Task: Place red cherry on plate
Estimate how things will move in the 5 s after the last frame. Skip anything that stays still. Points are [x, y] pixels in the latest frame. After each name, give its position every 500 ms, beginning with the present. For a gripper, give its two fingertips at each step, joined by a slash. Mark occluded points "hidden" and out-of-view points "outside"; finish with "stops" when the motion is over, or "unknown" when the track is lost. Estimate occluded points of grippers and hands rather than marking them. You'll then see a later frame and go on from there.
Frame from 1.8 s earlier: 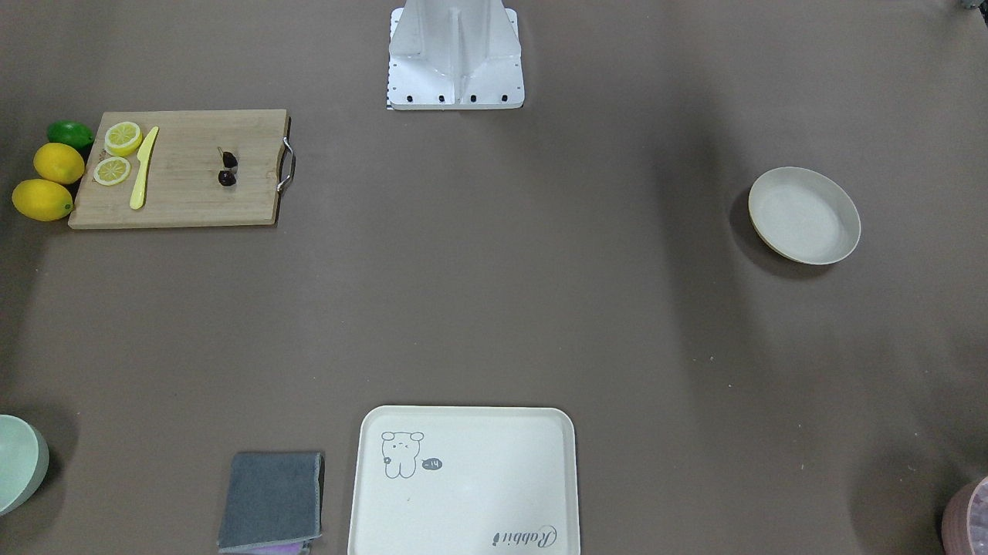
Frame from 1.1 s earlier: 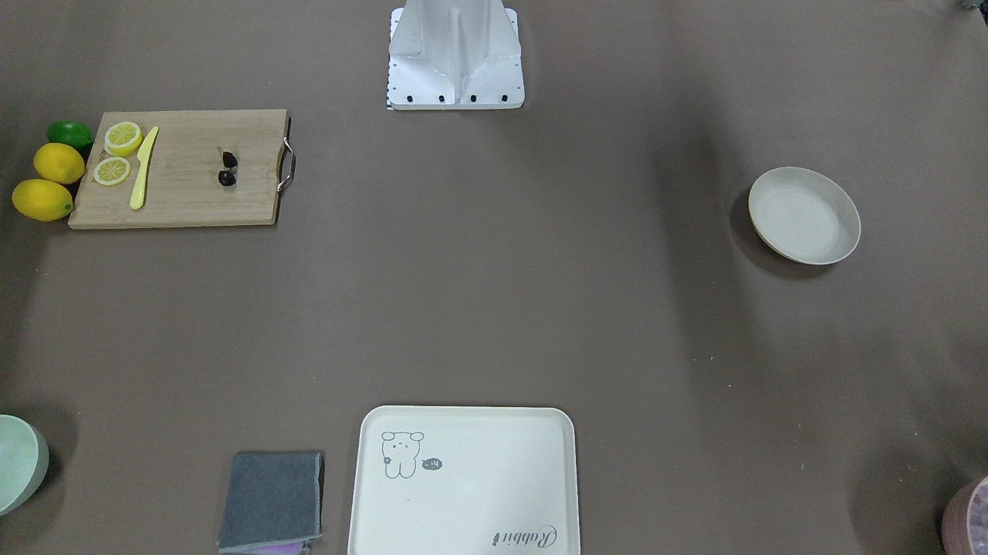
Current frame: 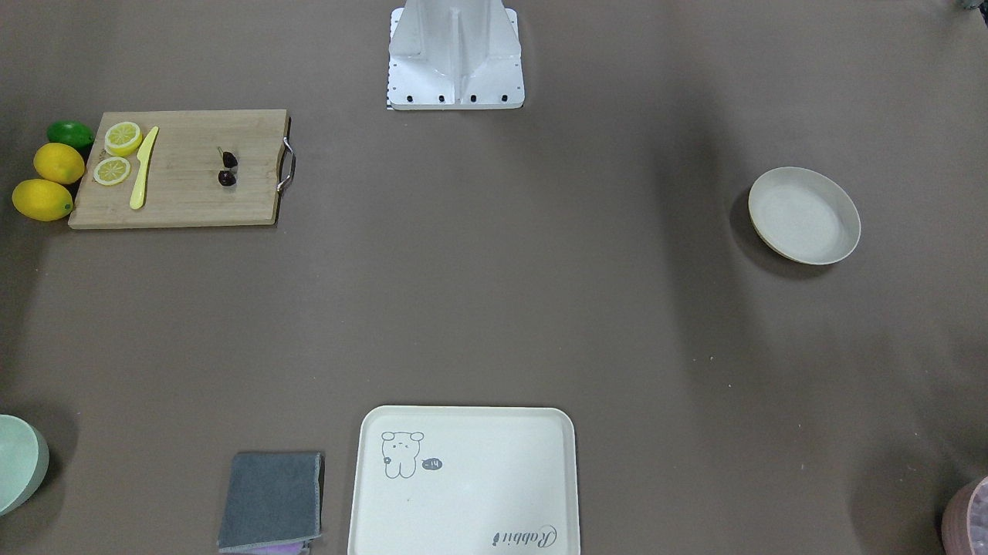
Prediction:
robot's left gripper: outside outside outside outside outside outside outside outside [968, 232]/[918, 214] [905, 240]/[862, 219] [869, 239]/[831, 218]

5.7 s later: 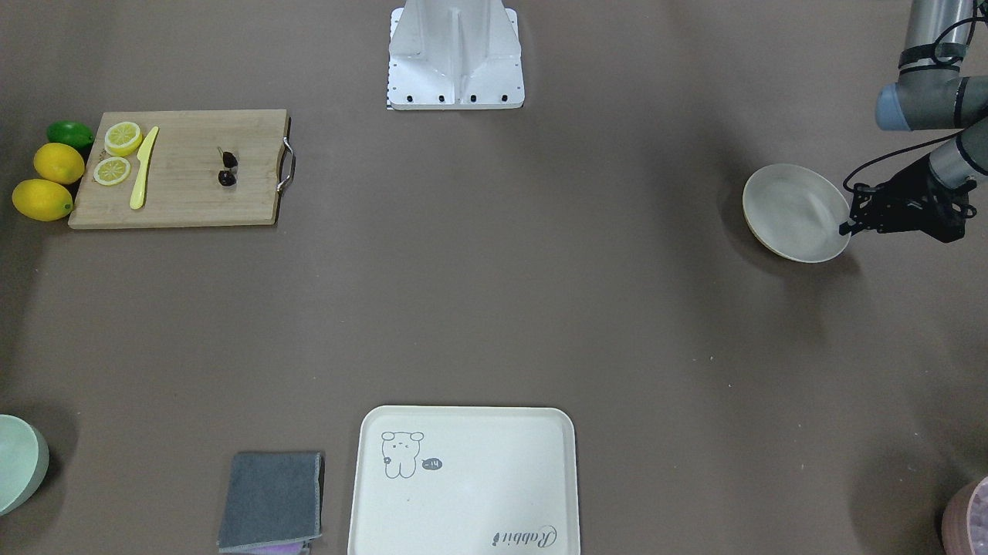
round cream plate: [797, 213] [731, 242] [666, 272] [601, 302] [496, 258] [470, 244] [462, 237] stops
robot's left gripper: [842, 234]/[840, 233] [853, 240]/[852, 239] [815, 286]/[813, 285] [646, 303]/[644, 303] [547, 254]/[545, 254] [518, 233]/[516, 232] [516, 231]/[514, 231] [525, 231]/[508, 231] [579, 260]/[530, 256] [636, 302]/[582, 297] [639, 307]/[585, 300]
robot's right gripper: outside outside outside outside outside outside outside [19, 218]/outside [137, 184]/[74, 176] [224, 167]/[168, 159] [243, 158]/[190, 152]

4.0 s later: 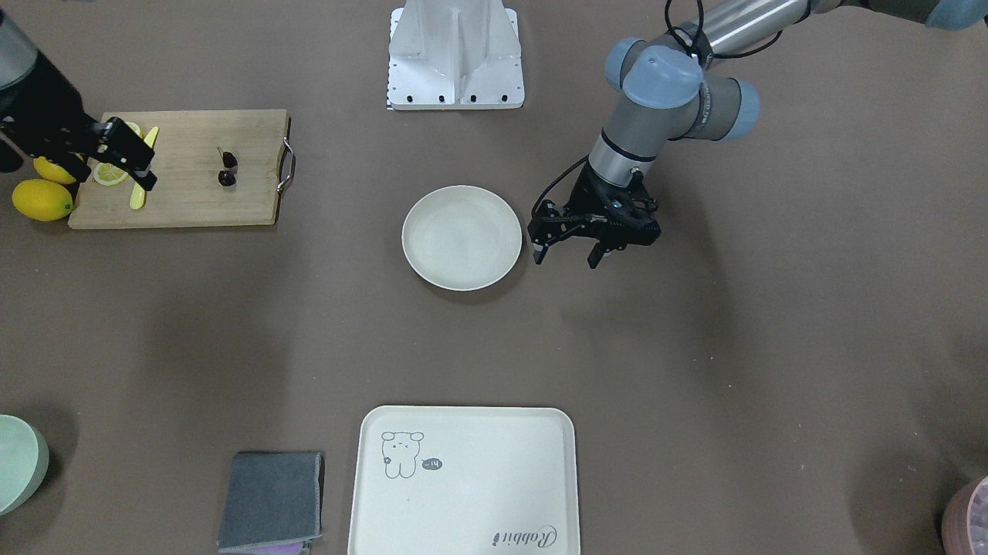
pair of dark red cherries: [227, 168] [227, 168] [227, 168] [227, 168] [227, 168] [223, 170] [232, 176] [307, 199] [382, 222] [451, 242] [468, 237]
robot's left gripper: [584, 263]/[534, 259] [637, 303]/[583, 297] [639, 307]/[585, 300] [638, 306]/[583, 299] [638, 306]/[583, 300] [637, 306]/[583, 300] [637, 306]/[583, 300] [639, 307]/[585, 301] [646, 312]/[592, 307] [654, 317]/[599, 313] [657, 319]/[602, 316]
robot's right gripper: [145, 182]/[82, 174] [226, 166]/[170, 158] [243, 157]/[190, 152] [246, 156]/[196, 152] [244, 164]/[206, 160] [226, 167]/[216, 166] [224, 166]/[219, 166] [291, 177]/[286, 177] [396, 219]/[390, 219] [451, 237]/[445, 237] [467, 233]/[448, 233]

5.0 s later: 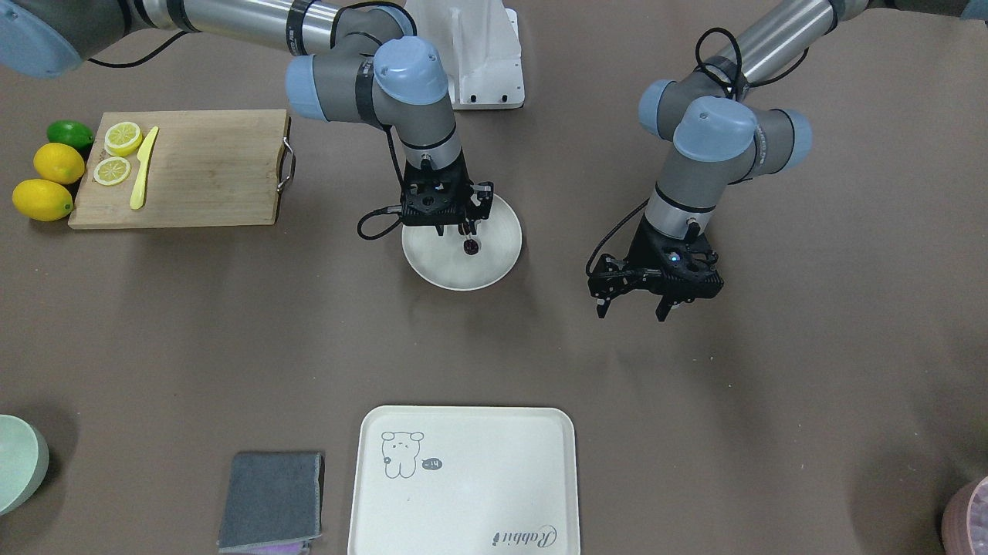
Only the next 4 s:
robot's left gripper: [657, 319]/[602, 316] [664, 324]/[609, 320] [722, 340]/[664, 334] [852, 327]/[791, 319] outside/[964, 283] outside outside outside outside
robot's right gripper: [467, 233]/[448, 233] [478, 243]/[423, 242] [346, 292]/[281, 291] [100, 309]/[25, 316] outside outside outside outside outside

